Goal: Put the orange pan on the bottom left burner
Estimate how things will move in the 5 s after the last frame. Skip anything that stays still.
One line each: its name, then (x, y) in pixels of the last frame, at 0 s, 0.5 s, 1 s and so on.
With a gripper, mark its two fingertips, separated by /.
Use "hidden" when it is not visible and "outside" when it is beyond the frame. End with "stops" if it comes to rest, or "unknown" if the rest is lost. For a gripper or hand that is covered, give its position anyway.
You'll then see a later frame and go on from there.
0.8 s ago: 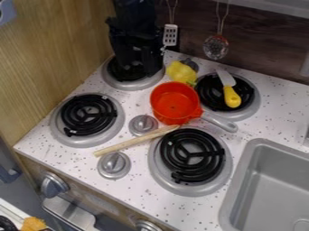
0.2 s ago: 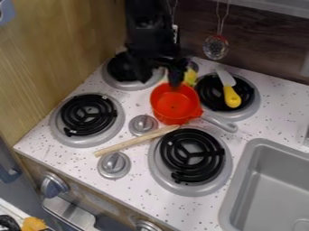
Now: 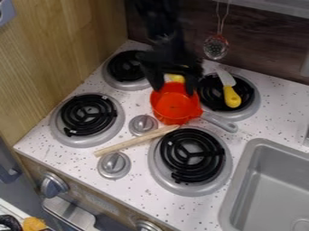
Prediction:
orange pan with grey handle: (182, 106) (182, 106) (182, 106) (182, 106) (182, 106) (182, 105) (178, 102) (167, 90) (134, 91) (96, 96) (85, 102)
black robot gripper: (157, 90)/(190, 95) (195, 110)/(232, 105) (210, 120)/(241, 107) (211, 129)/(237, 113) (210, 136)/(232, 120) (213, 137)/(230, 124) (209, 134)/(223, 122) (200, 123)/(214, 112) (166, 122)/(180, 111) (127, 124)/(141, 113) (114, 129)/(128, 118)

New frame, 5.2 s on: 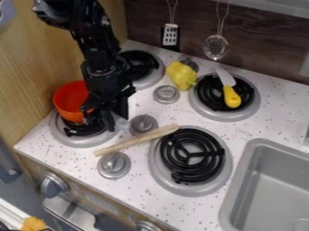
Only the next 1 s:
black robot gripper: (112, 131)/(126, 120) (108, 131)/(127, 118) (101, 123)/(131, 109)

